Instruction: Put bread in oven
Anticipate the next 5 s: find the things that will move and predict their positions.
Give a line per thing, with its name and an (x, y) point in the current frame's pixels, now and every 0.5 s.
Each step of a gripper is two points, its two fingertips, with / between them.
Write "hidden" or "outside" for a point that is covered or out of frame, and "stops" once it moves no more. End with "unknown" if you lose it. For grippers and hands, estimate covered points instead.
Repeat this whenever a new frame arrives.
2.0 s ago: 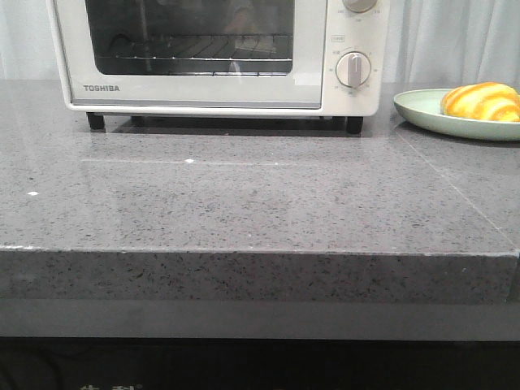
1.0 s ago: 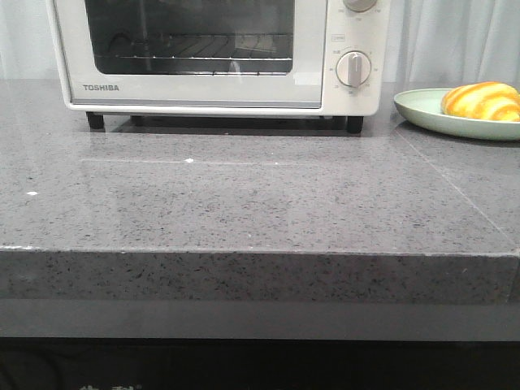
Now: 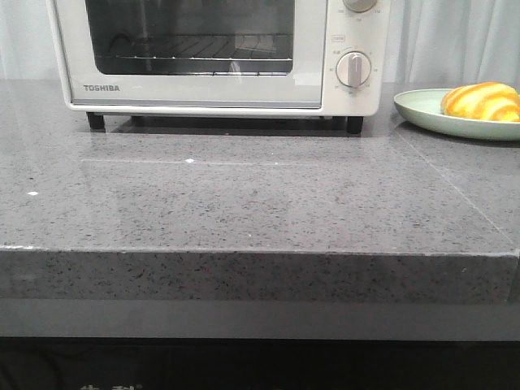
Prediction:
oven door with glass window: (191, 39) (191, 39) (191, 39) (191, 39) (191, 39) (185, 76) (178, 123) (177, 132) stops
robot's right gripper: outside outside outside outside outside outside outside outside outside (487, 82)/outside (462, 119)/(508, 121)

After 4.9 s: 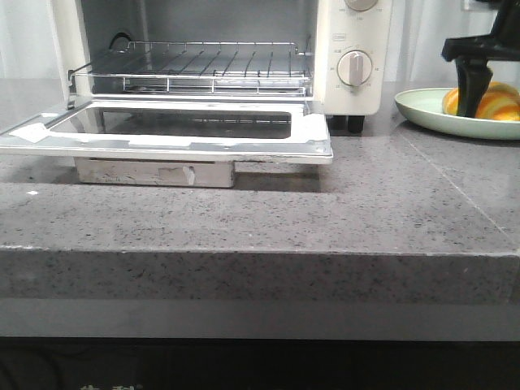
yellow croissant bread: (484, 103) (495, 57) (470, 32) (404, 24) (266, 33) (222, 35) (215, 40) (215, 45) stops
robot's right gripper: (464, 115)/(514, 116) (470, 105)/(505, 107) (499, 37)/outside (384, 45)/(431, 57) (247, 51)/(293, 55) (206, 43)/(244, 42) (205, 56)/(241, 53) (194, 53)/(249, 49) (224, 14)/(287, 11) outside outside

